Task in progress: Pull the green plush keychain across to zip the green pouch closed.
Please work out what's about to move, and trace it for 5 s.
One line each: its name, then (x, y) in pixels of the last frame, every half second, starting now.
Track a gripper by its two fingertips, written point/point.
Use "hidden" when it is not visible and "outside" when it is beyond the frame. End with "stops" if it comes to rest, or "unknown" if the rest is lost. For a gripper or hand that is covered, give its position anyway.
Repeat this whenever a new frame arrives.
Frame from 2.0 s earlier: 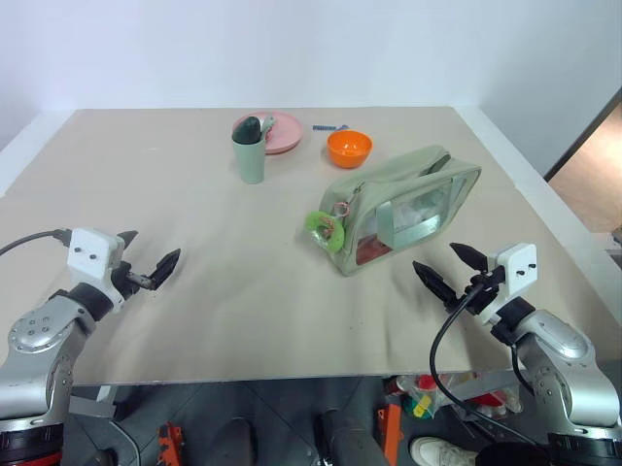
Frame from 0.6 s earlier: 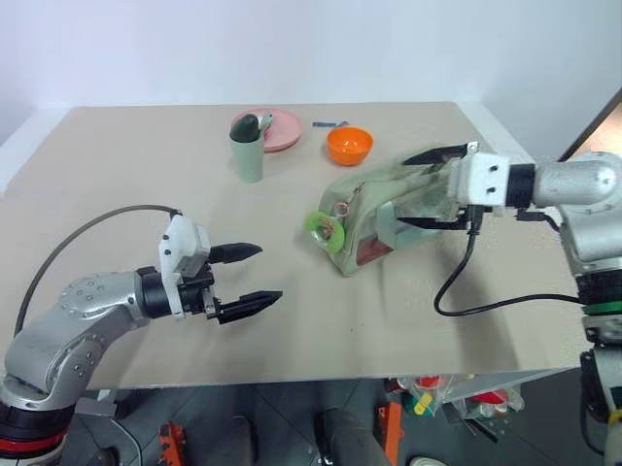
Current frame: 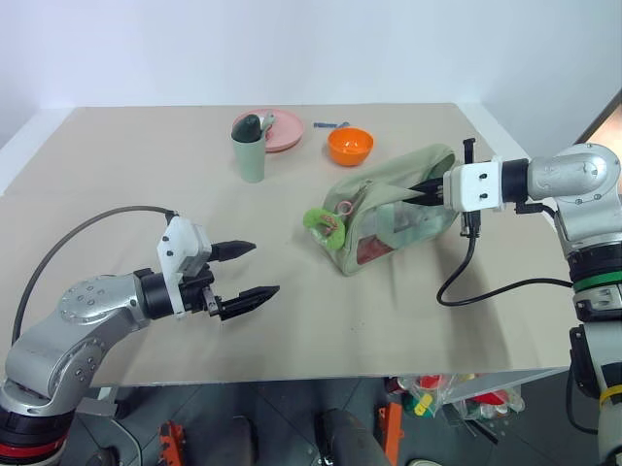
green zippered pouch: (392, 208) (375, 202) (340, 212) (329, 217) (326, 215) (324, 214) (303, 212) (294, 229) stops
green plush keychain: (325, 228) (293, 202) (253, 209) (242, 212) (239, 212) (238, 211) (222, 208) (214, 214) stops
left gripper: (257, 246)/(280, 287) (253, 239)/(277, 280) (253, 236)/(278, 277) (258, 229)/(281, 271) (261, 220)/(284, 263) (259, 220)/(282, 262) (249, 220)/(273, 261) (242, 223)/(264, 262) (196, 223)/(222, 242) (168, 218)/(196, 219) (198, 221)/(211, 222)
right gripper: (404, 190)/(401, 200) (367, 166)/(360, 187) (321, 154)/(308, 195) (356, 133)/(331, 178) (413, 186)/(390, 214) (395, 192)/(384, 203) (373, 192)/(364, 200) (365, 212)/(357, 220) (366, 220)/(358, 228) (366, 222)/(359, 230) (368, 225)/(361, 232)

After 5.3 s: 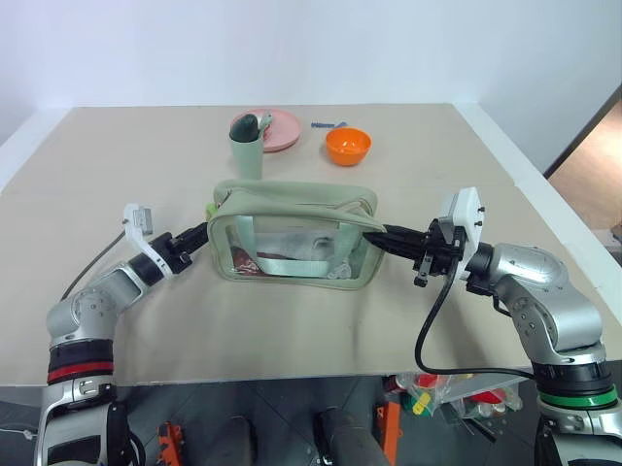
green zippered pouch: (295, 234) (298, 233) (300, 232) (299, 233) (293, 240) (290, 245) (290, 245) (286, 245) (288, 244) (292, 243) (307, 234)
green plush keychain: (217, 216) (218, 184) (243, 151) (285, 144) (293, 172) (284, 210) (258, 204) (256, 206) (258, 203) (262, 197) (276, 186)
left gripper: (214, 222)/(219, 224) (214, 183)/(218, 186) (236, 140)/(241, 145) (277, 127)/(282, 133) (288, 154)/(293, 161) (282, 186)/(293, 204) (247, 178)/(266, 219) (191, 174)/(223, 207) (183, 218)/(220, 242) (218, 231)/(229, 237) (239, 227)/(246, 230)
right gripper: (369, 226)/(363, 234) (371, 227)/(364, 235) (372, 226)/(365, 234) (371, 225)/(363, 233) (369, 228)/(362, 236) (365, 231)/(358, 239) (365, 231)/(358, 239) (361, 230)/(354, 238) (363, 228)/(355, 236) (365, 232)/(355, 252) (342, 162)/(328, 217)

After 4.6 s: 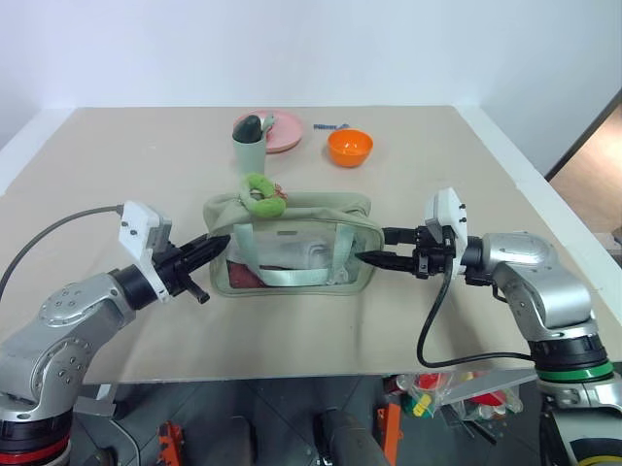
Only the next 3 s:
green zippered pouch: (293, 243) (310, 232) (317, 232) (317, 232) (317, 225) (316, 217) (314, 209)
green plush keychain: (262, 196) (280, 183) (287, 182) (285, 179) (299, 184) (344, 208) (389, 232)
left gripper: (224, 233)/(231, 236) (243, 225)/(250, 229) (251, 222)/(258, 226) (251, 221)/(258, 225) (252, 214)/(258, 217) (251, 207)/(257, 210) (251, 199)/(257, 202)
right gripper: (365, 233)/(355, 255) (336, 144)/(322, 208) (291, 153)/(276, 200) (282, 178)/(277, 197) (296, 188)/(293, 196) (340, 207)/(336, 213) (384, 225)/(380, 231)

